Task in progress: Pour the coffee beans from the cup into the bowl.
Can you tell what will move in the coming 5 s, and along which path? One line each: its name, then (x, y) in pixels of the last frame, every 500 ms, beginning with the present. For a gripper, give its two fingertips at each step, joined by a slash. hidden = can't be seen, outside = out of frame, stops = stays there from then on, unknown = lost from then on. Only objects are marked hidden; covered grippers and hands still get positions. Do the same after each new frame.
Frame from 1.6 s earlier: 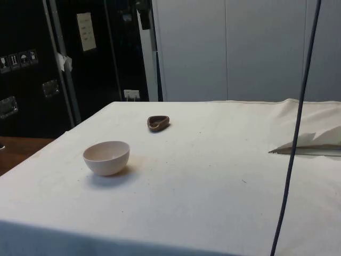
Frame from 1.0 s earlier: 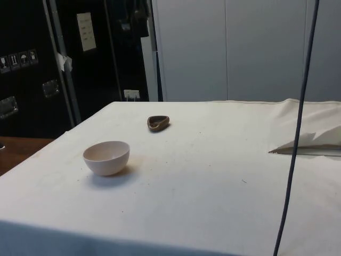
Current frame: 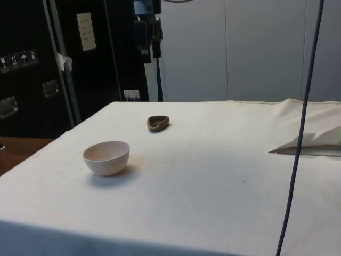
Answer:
robot gripper: (147, 63)/(157, 57) (152, 74)/(161, 67) (157, 85)/(166, 77) (159, 93)/(167, 84) (159, 99)/(166, 90) (159, 105)/(165, 95) (159, 108)/(166, 101) (159, 111)/(166, 106) (159, 114)/(166, 108) (159, 116)/(165, 110) (158, 118)/(165, 112)

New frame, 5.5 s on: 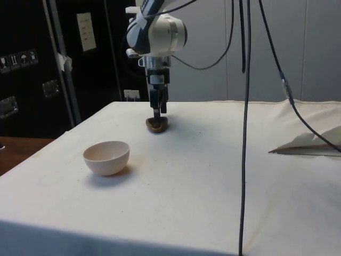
small brown cup: (157, 124) (157, 124) (157, 124) (156, 124) (155, 123) (148, 118) (142, 113) (138, 109) (133, 104) (129, 98) (126, 94)
robot gripper: (157, 120)/(164, 113) (155, 121)/(161, 114) (156, 122)/(160, 119) (158, 122)/(159, 119) (156, 120)/(158, 118) (150, 115)/(152, 113) (145, 110)/(147, 108) (141, 106)/(143, 104) (136, 101)/(138, 99) (132, 95)/(134, 93) (129, 90)/(131, 88)

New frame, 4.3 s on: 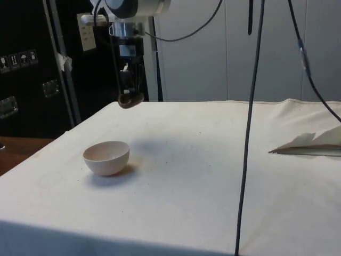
small brown cup: (131, 100) (127, 96) (123, 91) (120, 91) (116, 93) (112, 95) (110, 99) (109, 104) (107, 105) stops
robot gripper: (134, 97)/(136, 94) (130, 92)/(132, 90) (127, 88)/(129, 86) (123, 87)/(125, 85) (119, 89)/(121, 87) (116, 90)/(118, 88) (113, 94)/(115, 92) (112, 98)/(114, 96) (110, 98)/(112, 96) stops

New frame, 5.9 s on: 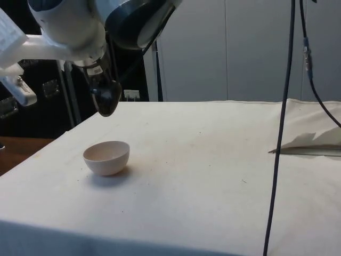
robot gripper: (108, 89)/(110, 87) (106, 87)/(108, 86) (105, 88)/(107, 86) (104, 89)/(106, 87) (104, 90)/(106, 89) (104, 92)/(106, 91) (103, 93)/(106, 92) (104, 93)/(106, 92) (104, 94)/(106, 93) (106, 98)/(108, 97) (106, 101)/(108, 100)

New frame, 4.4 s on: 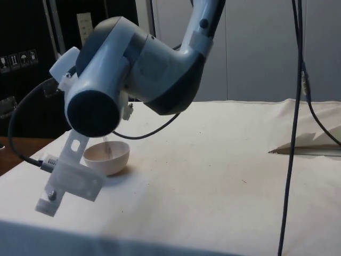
small brown cup: hidden hidden hidden hidden hidden hidden hidden hidden (129, 85) (134, 85) (139, 87)
robot gripper: (106, 97)/(108, 97) (106, 100)/(108, 100) (107, 103)/(109, 103) (107, 103)/(109, 102) (108, 100)/(110, 100) (112, 96)/(114, 96) (115, 92)/(117, 91) (120, 87)/(122, 86) (126, 81)/(128, 80) (133, 79)/(135, 78) (138, 80)/(140, 79)

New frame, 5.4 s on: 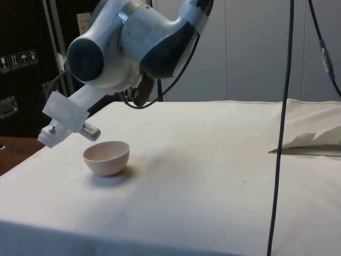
small brown cup: (143, 90) (145, 93) (147, 96) (149, 100) (153, 105) (157, 108) (159, 111) (160, 113) (161, 114) (162, 116) (163, 117)
robot gripper: (142, 82)/(144, 81) (144, 86)/(147, 85) (147, 89)/(149, 88) (150, 93)/(152, 91) (153, 98)/(156, 96) (157, 102)/(159, 100) (160, 105)/(162, 103) (161, 106)/(163, 105) (163, 108)/(165, 107) (164, 110)/(166, 109) (165, 112)/(167, 110)

